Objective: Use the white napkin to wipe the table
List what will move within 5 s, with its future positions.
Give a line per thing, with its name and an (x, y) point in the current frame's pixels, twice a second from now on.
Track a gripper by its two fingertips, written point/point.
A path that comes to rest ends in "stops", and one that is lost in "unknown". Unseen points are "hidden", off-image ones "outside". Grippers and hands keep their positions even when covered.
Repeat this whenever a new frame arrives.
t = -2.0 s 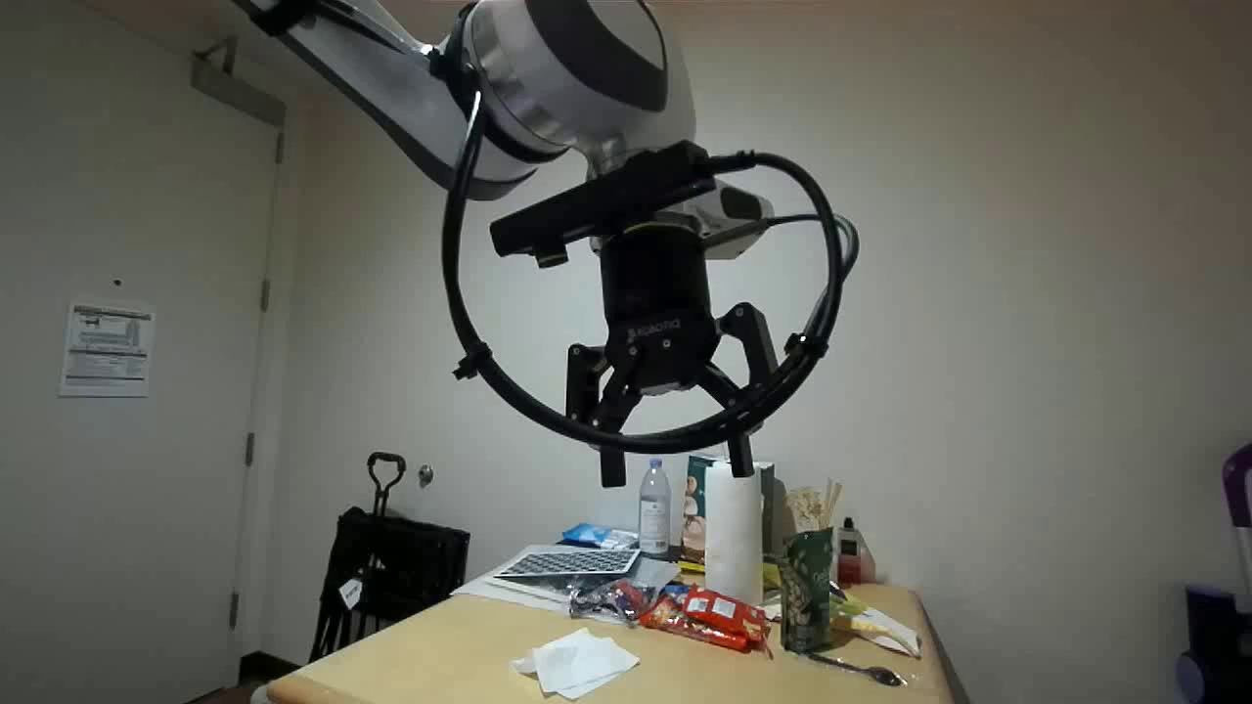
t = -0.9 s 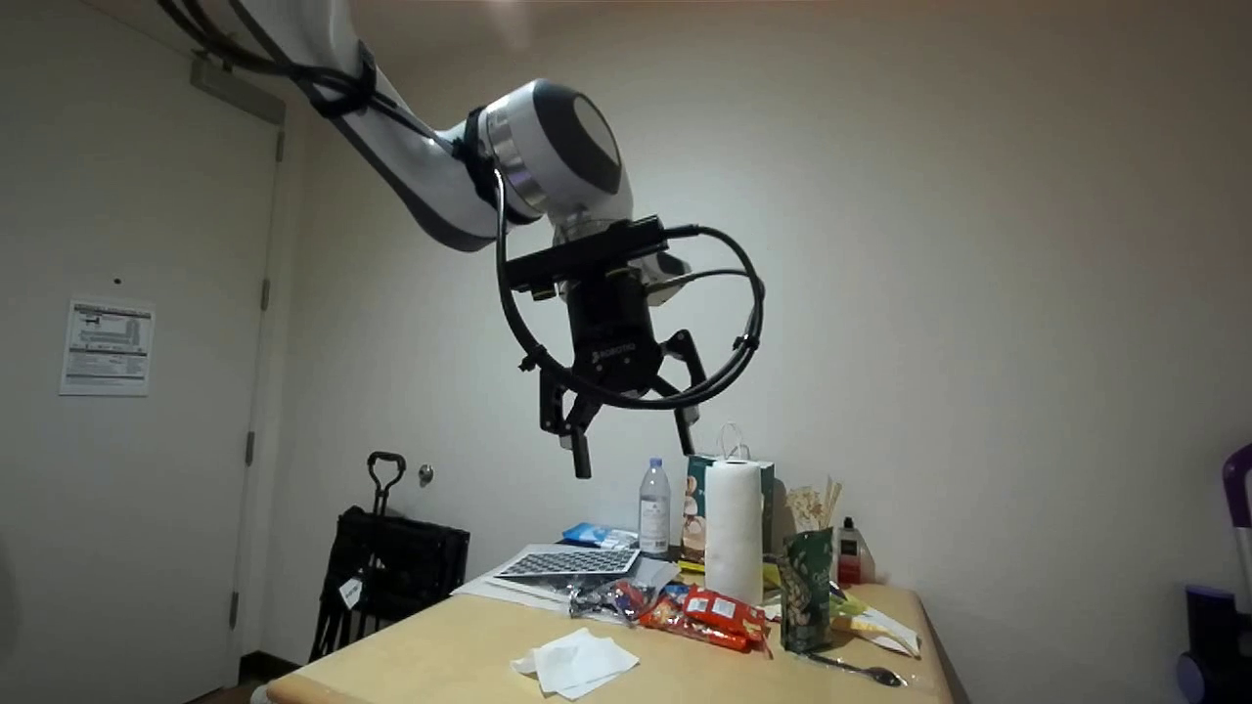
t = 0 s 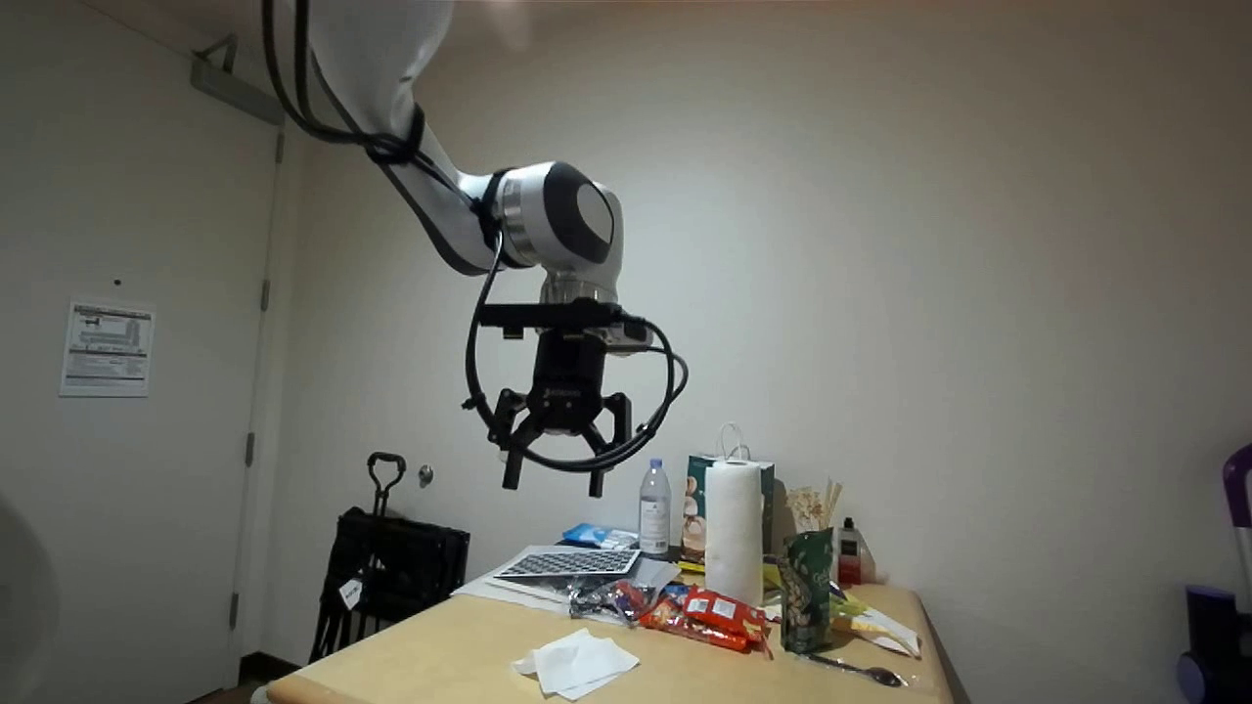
gripper: (593, 497)/(515, 491) (586, 507)/(512, 498) (583, 540)/(519, 537) (580, 557)/(519, 557) (570, 575)/(515, 569) (563, 582)/(514, 576) (579, 592)/(530, 586) (587, 610)/(539, 604) (592, 609)/(551, 605) (592, 613)/(553, 609) (559, 664)/(525, 645)

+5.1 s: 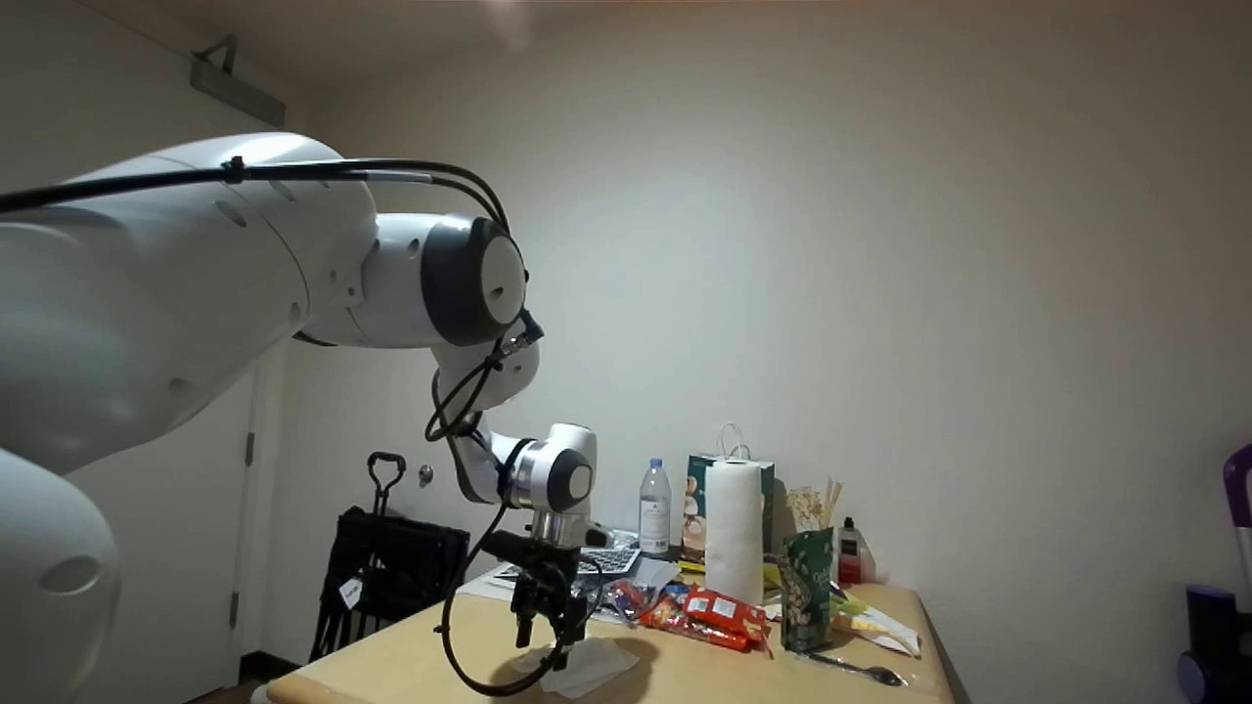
white napkin: (577, 663) (576, 664) (575, 665) (569, 666) (547, 674) (528, 684) (556, 694) (567, 696) hidden hidden hidden
gripper: (558, 669)/(524, 649) (549, 682)/(532, 668) (539, 678)/(538, 677) (538, 682)/(537, 682) (504, 690)/(504, 689) (485, 700)/(485, 700) outside outside outside outside outside

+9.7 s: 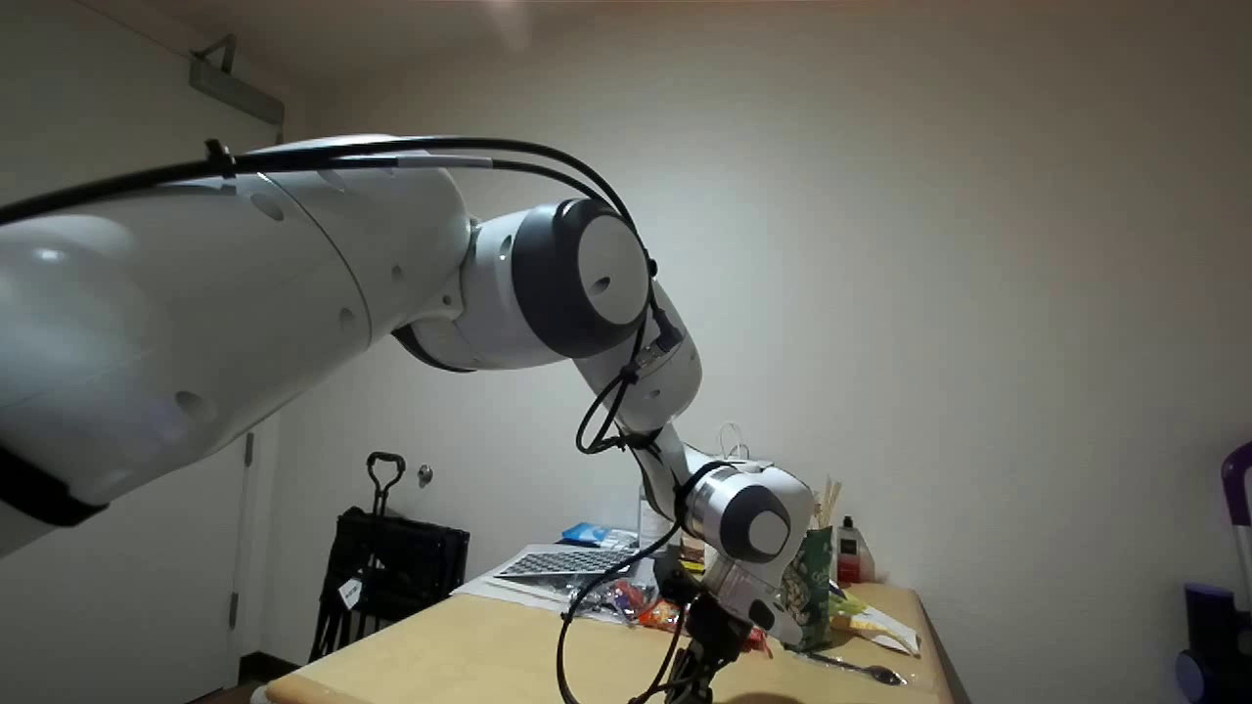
white napkin: hidden (614, 698) (614, 698) (577, 692) (571, 693) (540, 700) hidden hidden hidden hidden hidden

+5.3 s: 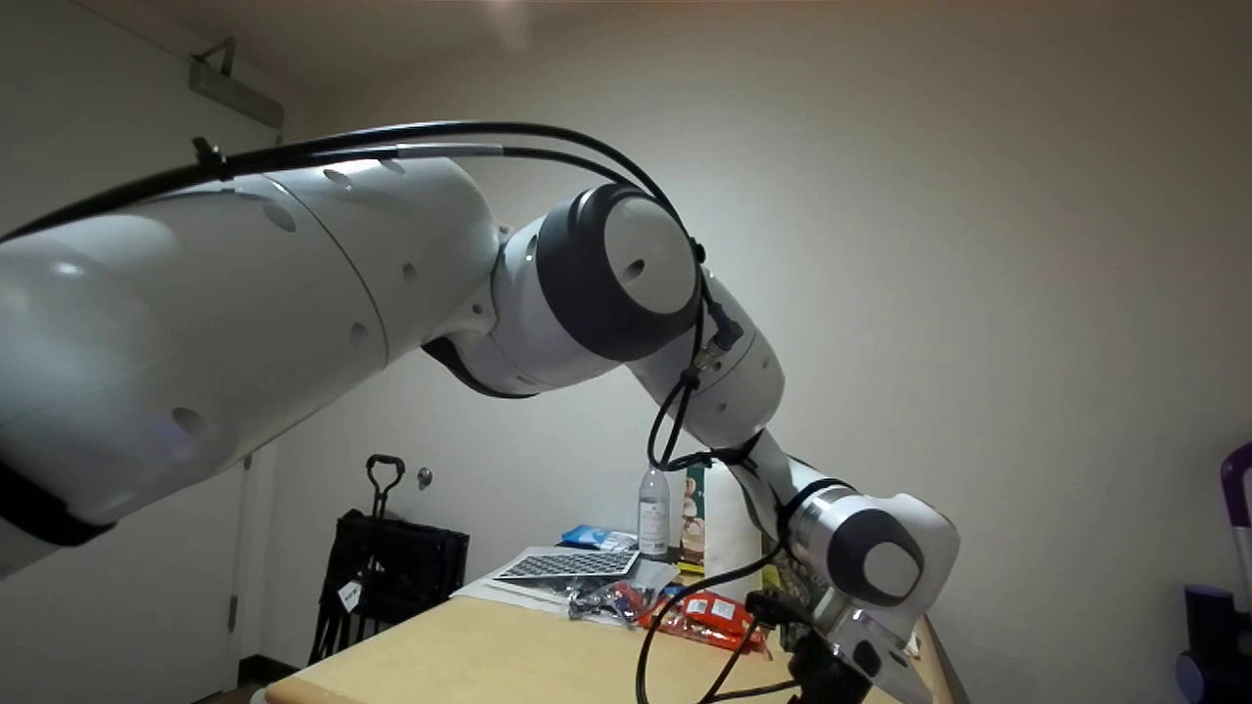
white napkin: hidden hidden hidden hidden hidden hidden hidden hidden hidden (689, 699) (650, 696)

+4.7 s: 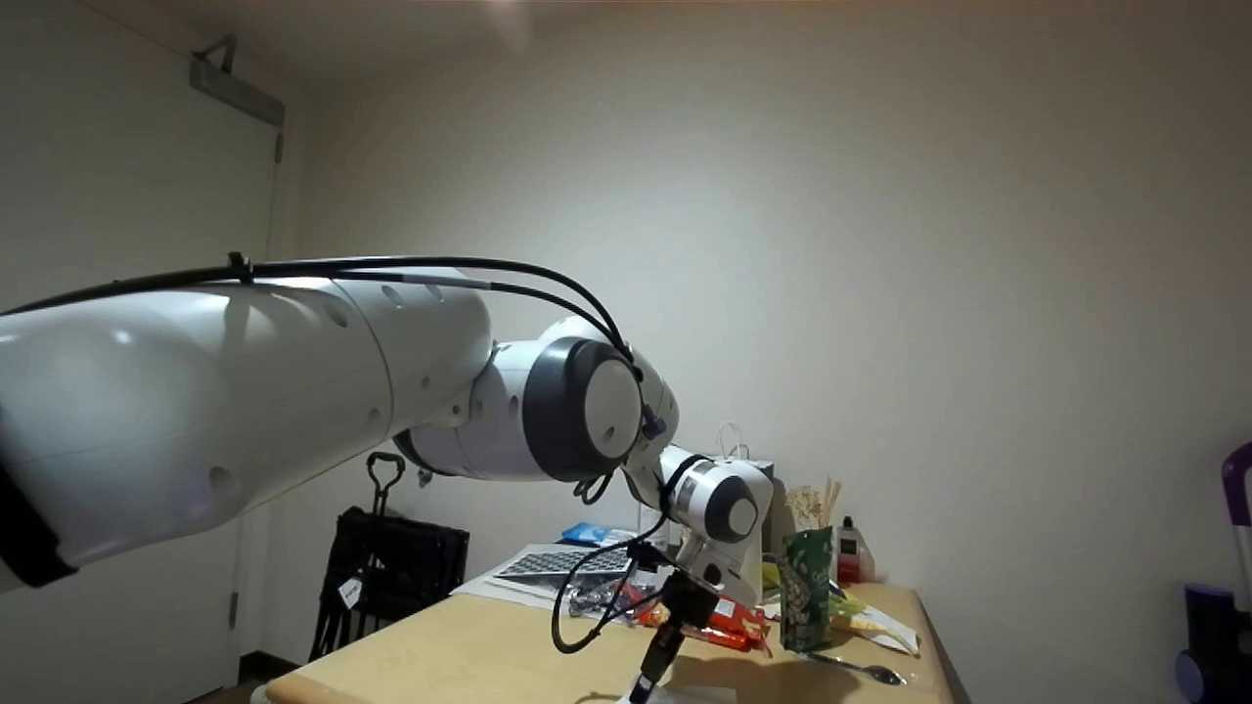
white napkin: (683, 698) (620, 694) (637, 696) hidden hidden hidden hidden hidden hidden hidden hidden

